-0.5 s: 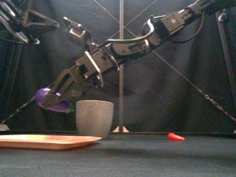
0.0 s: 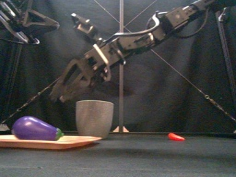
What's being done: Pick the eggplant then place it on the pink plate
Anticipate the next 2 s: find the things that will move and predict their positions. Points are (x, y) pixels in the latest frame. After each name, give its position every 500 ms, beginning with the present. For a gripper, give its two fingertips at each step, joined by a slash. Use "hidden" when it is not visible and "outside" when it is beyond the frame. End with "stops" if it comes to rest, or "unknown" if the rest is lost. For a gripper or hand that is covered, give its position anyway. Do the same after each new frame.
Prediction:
purple toy eggplant: (36, 129) (33, 130) (30, 130) (26, 130) (24, 130)
right gripper: (62, 101)/(53, 100) (121, 49)/(113, 59) (176, 8)/(166, 26) (192, 3)/(179, 22) (191, 3)/(179, 22)

